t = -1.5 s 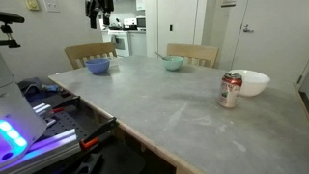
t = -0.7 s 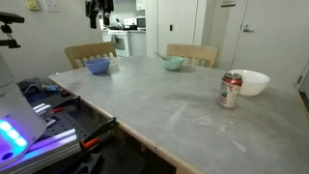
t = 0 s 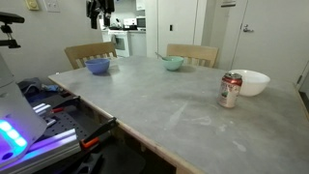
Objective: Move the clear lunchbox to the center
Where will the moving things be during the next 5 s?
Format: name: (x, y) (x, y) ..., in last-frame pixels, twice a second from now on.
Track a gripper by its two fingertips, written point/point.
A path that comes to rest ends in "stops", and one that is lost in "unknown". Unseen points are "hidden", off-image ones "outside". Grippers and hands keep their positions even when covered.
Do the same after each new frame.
gripper: (108, 26)/(96, 28) (123, 35)/(110, 37) (136, 50)/(123, 49) (129, 48)/(117, 44) (127, 48)/(115, 45) (120, 46)/(110, 45) (118, 54)/(109, 52) (116, 57)/(107, 55) (117, 59)/(109, 57) (117, 61)/(110, 59) (115, 63)/(112, 63)

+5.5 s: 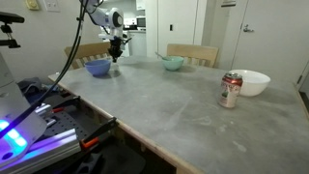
clear plastic lunchbox: (106, 62) (109, 60) (118, 58) (125, 57) (126, 59) (130, 60) (143, 65) (154, 70) (162, 72) (167, 73) (170, 73)
gripper: (115, 63)/(114, 62) (119, 60)/(118, 60) (128, 54)/(127, 54) (136, 55)/(135, 55) (137, 56)/(136, 56) (139, 59)/(138, 59) (153, 62)/(152, 62) (167, 70)/(166, 70) (172, 74)/(171, 74) stops

